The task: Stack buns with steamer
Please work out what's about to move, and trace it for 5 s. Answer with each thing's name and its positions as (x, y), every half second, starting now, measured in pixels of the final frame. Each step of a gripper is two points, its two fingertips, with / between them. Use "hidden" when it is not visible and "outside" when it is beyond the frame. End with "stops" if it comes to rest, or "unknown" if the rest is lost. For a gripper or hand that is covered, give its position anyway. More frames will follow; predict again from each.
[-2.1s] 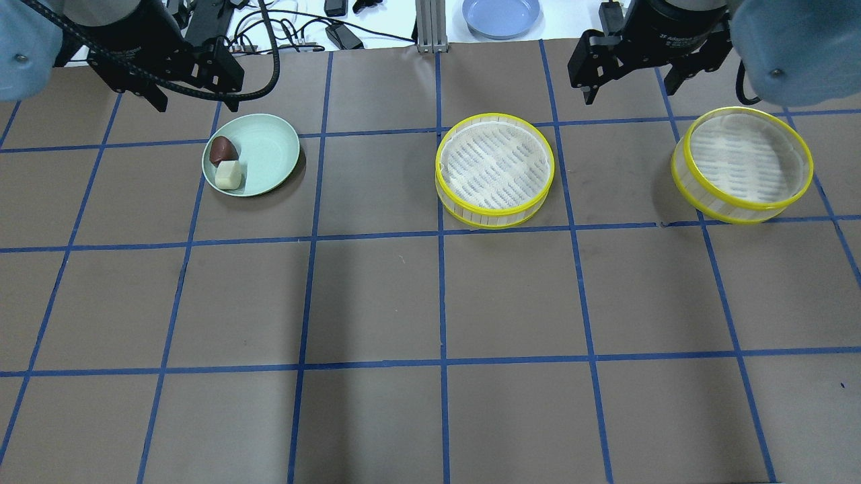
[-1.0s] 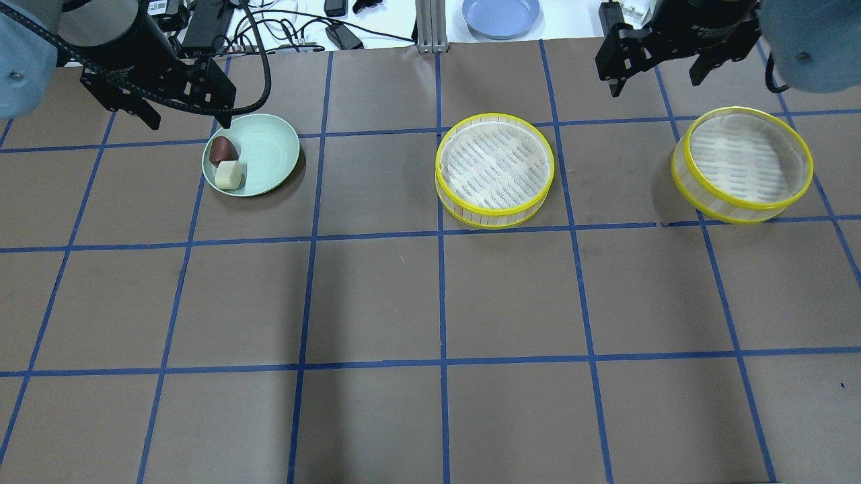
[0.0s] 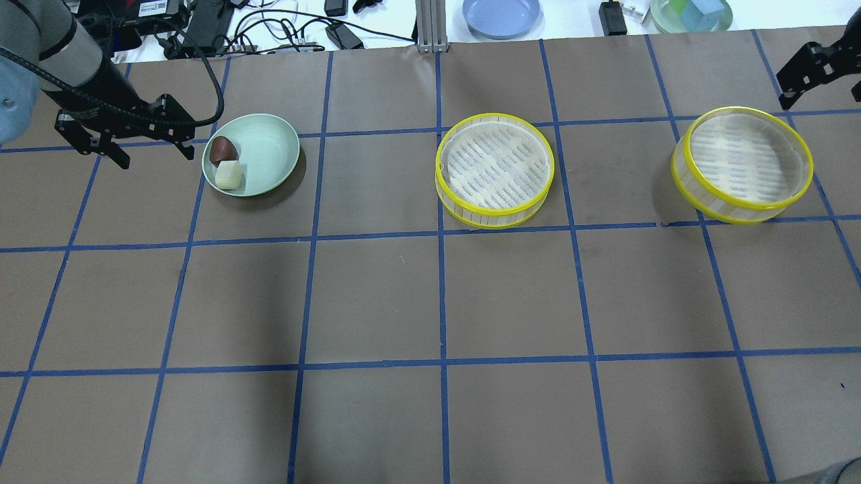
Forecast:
white bun: (229, 175) (229, 175) (229, 175) (229, 175) (229, 175) (229, 175) (248, 135) (332, 103) (416, 111) (462, 142) (473, 154)
yellow-rimmed steamer basket: (743, 164) (743, 164) (743, 164) (743, 164) (743, 165) (744, 174) (747, 165) (731, 150) (700, 140) (675, 138) (661, 135)
robot's left gripper: (132, 164)/(192, 155) (162, 163)/(212, 160) (189, 175)/(232, 173) (201, 179)/(238, 177) (200, 176)/(236, 173) (222, 180)/(229, 179) (236, 131)/(240, 130) (323, 96)/(326, 94) (423, 109)/(426, 107) (459, 145)/(468, 138) (450, 157)/(481, 128)
robot's right gripper: (784, 104)/(851, 97) (798, 121)/(855, 114) (793, 129)/(844, 122) (784, 149)/(828, 141) (790, 159)/(814, 155) (796, 164)/(800, 163) (804, 154)/(808, 153) (796, 133)/(801, 132) (759, 131)/(764, 130) (736, 131)/(741, 131) (727, 127)/(732, 127)

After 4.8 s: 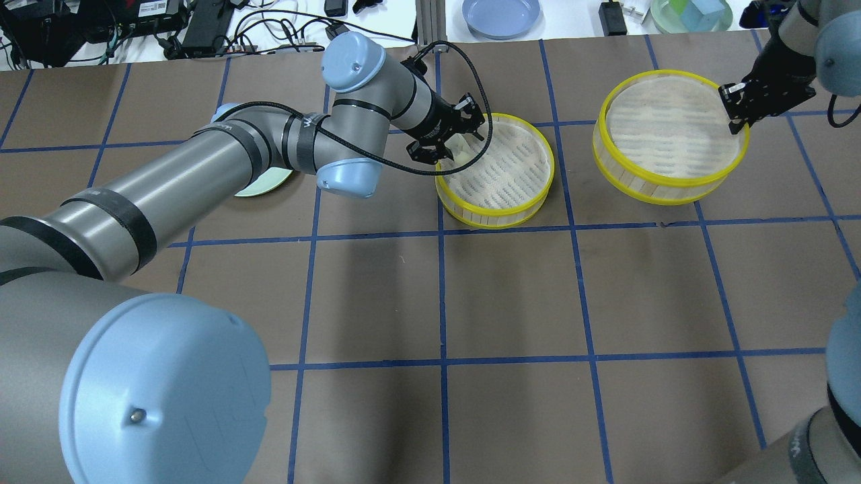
white bun: (463, 147) (486, 163) (488, 165) (488, 165) hidden hidden hidden hidden hidden hidden hidden
brown bun: hidden hidden hidden (223, 152) (223, 152) (223, 152) (223, 152) (223, 152) (226, 155) (223, 148) (258, 126)
yellow-rimmed steamer basket: (670, 137) (651, 132) (613, 132) (565, 133) (532, 132) (509, 135) (506, 145) (505, 145) (501, 145) stops
robot's left gripper: (454, 154)/(475, 136) (459, 161)/(493, 127) (410, 129)/(448, 98) (267, 114)/(313, 105) (200, 117)/(245, 122) (194, 129)/(235, 138) (203, 142)/(239, 150) (205, 141)/(237, 148) (214, 154)/(240, 157) (221, 150)/(229, 150) (232, 124)/(239, 123)
robot's right gripper: (733, 130)/(739, 130) (715, 125)/(720, 125) (699, 127)/(704, 127) (630, 133)/(635, 134) (586, 134)/(591, 135) (571, 141)/(575, 142) (567, 152)/(572, 153) (565, 153)/(570, 153) (561, 152)/(566, 153) stops

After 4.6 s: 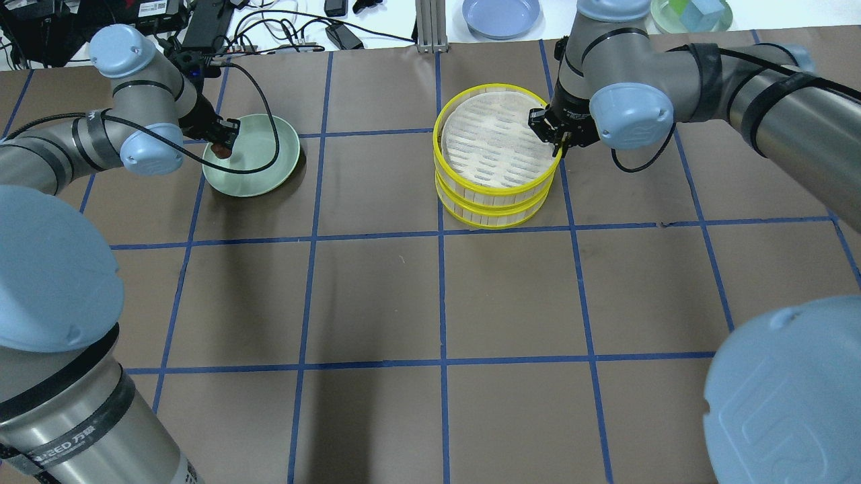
brown bun: (222, 145) (272, 119) (324, 94) (407, 100) (457, 119) (485, 141) (506, 156) (510, 165) stops
robot's left gripper: (220, 144)/(227, 145) (247, 115)/(252, 114) (321, 92)/(325, 88) (406, 93)/(409, 87) (457, 120)/(461, 114) (461, 142)/(482, 109) (453, 136)/(483, 92) (376, 116)/(416, 84) (223, 122)/(276, 107) (123, 135)/(190, 126) (153, 134)/(221, 128)
robot's right gripper: (557, 154)/(561, 154) (557, 155)/(562, 156) (557, 157)/(561, 157) (550, 156)/(569, 159) (545, 136)/(591, 141) (565, 122)/(627, 128) (578, 126)/(648, 128) (587, 123)/(659, 121) (584, 124)/(656, 122) (578, 124)/(649, 122) (577, 126)/(647, 124)

